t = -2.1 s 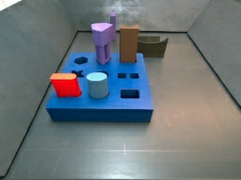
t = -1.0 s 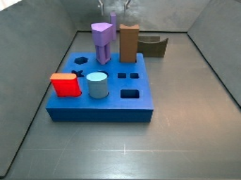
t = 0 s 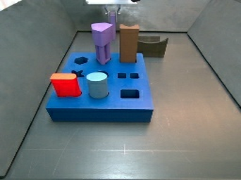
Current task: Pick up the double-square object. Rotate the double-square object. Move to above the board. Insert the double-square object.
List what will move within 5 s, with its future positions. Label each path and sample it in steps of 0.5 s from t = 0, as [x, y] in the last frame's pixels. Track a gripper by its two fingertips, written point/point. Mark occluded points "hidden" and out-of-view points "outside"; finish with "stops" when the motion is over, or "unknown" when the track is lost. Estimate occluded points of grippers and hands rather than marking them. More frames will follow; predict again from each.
purple double-square block: [113, 26] [112, 25] [111, 24] [106, 19] [101, 14] [97, 8] [95, 9] [96, 21] [98, 33] hidden hidden
gripper: [118, 22]/[109, 22] [117, 22]/[109, 22] [117, 21]/[108, 21] [111, 15]/[101, 15] [106, 6]/[95, 7] outside outside [103, 16]/[91, 17] [103, 28]/[93, 29] [104, 36]/[94, 37] [111, 30]/[87, 31]

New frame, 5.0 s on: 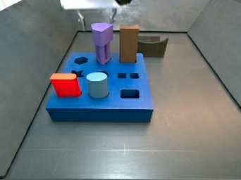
purple double-square block: hidden hidden hidden hidden hidden hidden hidden hidden hidden [96, 31] [95, 22]
gripper: [111, 30]/[87, 31] [110, 18]/[85, 18] [108, 20]/[86, 18] [106, 21]/[89, 17] [102, 22]/[92, 16] [98, 23]/[96, 15] [96, 23]/[98, 15] [97, 34]/[99, 26] [98, 43]/[99, 37] [97, 35]/[98, 31] [95, 20]/[95, 17]

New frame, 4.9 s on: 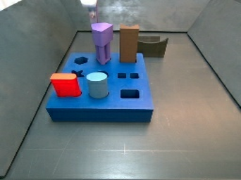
purple double-square block: [95, 25] [93, 12] [91, 0] hidden hidden hidden hidden [127, 0] [131, 13] [138, 36] [139, 47]
gripper: [95, 23]/[96, 19] [92, 7]/[93, 4] outside outside outside outside outside outside [148, 5]/[129, 4] [149, 39]/[132, 38] [151, 52]/[135, 51]

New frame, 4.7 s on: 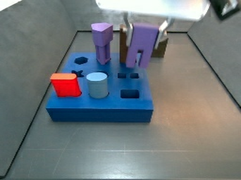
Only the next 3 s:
purple double-square block: [141, 45] [138, 49] [135, 53] [132, 58] [130, 58] [128, 57] [126, 64]
gripper: [150, 48]/[135, 47] [148, 53]/[133, 52] [142, 54]/[126, 54] [141, 59]/[125, 59] [139, 59]/[123, 59] [137, 58]/[122, 59] [134, 65]/[120, 65]

